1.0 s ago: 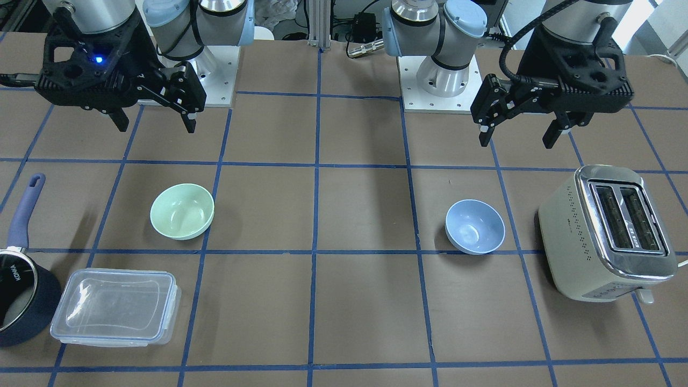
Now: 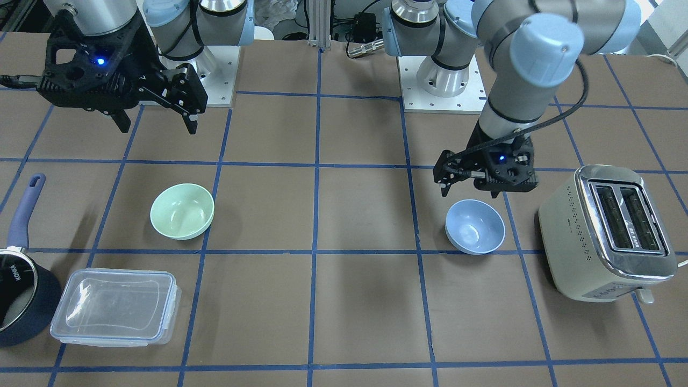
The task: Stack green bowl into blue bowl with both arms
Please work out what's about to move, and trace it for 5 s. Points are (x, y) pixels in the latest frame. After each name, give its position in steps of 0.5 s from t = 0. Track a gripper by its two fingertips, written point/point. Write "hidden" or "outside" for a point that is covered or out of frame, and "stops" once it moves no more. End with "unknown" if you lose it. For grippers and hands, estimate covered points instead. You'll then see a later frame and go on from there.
blue bowl: (475, 227) (475, 227) (466, 232) (455, 239) (421, 242) (345, 240) (334, 234) (328, 229) stops
green bowl: (182, 211) (182, 211) (182, 211) (182, 211) (182, 211) (182, 211) (179, 209) (182, 210) (200, 217) (238, 220) (291, 220)
robot's left gripper: (491, 193)/(446, 191) (454, 209)/(418, 208) (450, 229)/(419, 227) (438, 235)/(433, 234) (386, 249)/(384, 249) (315, 249)/(313, 249) (305, 239)/(302, 240) (335, 232)/(299, 237) (424, 215)/(378, 217) (511, 171)/(459, 171) (539, 157)/(485, 162)
robot's right gripper: (192, 130)/(131, 129) (194, 132)/(133, 130) (192, 140)/(132, 138) (155, 145)/(97, 143) (138, 168)/(89, 168) (161, 195)/(120, 193) (173, 211)/(141, 209) (164, 214)/(158, 214) (172, 220)/(170, 220) (222, 221)/(220, 221) (289, 216)/(286, 216)

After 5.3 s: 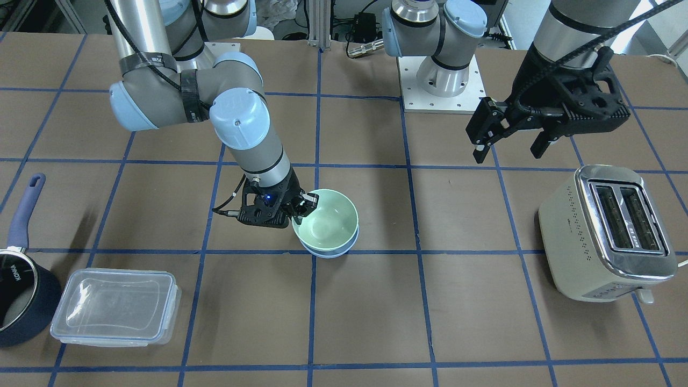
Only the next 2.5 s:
robot's right gripper: (299, 219)/(297, 219) (304, 222)/(296, 221) (304, 225)/(273, 222) (292, 180)/(244, 176) (245, 126)/(190, 125) (182, 120)/(123, 119)

